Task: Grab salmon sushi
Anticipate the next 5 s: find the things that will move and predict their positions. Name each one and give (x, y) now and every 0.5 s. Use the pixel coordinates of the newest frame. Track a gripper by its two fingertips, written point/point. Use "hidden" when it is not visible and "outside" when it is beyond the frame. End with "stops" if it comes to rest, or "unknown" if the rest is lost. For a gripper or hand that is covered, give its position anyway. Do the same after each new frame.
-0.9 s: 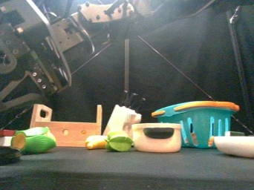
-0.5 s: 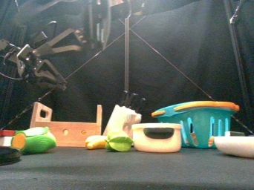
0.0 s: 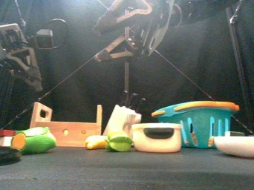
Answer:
left gripper: (41, 90)/(35, 87) (10, 101)/(2, 98) (2, 117)/(0, 113) (0, 124)/(0, 120) (0, 124)/(0, 121) (0, 127)/(0, 127) (2, 134)/(0, 133) (4, 141)/(0, 139) (6, 142)/(2, 140) (9, 143)/(4, 140) (11, 143)/(7, 140)
right gripper: (94, 31)/(96, 59) (108, 55)/(108, 78) (116, 67)/(116, 87) (117, 72)/(117, 91) (116, 74)/(117, 92) (117, 77)/(117, 95) (117, 80)/(118, 98) (117, 84)/(118, 101) (118, 87)/(119, 103) (118, 90)/(119, 105) (118, 92)/(119, 106)

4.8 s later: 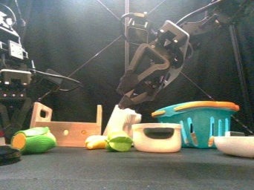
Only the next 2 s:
red and white salmon sushi: (4, 138) (4, 138) (10, 136) (21, 131) (30, 127)
left gripper: (11, 143)/(6, 140) (11, 143)/(8, 140) (12, 141)/(9, 139) (13, 137)/(9, 135) (14, 134)/(9, 132)

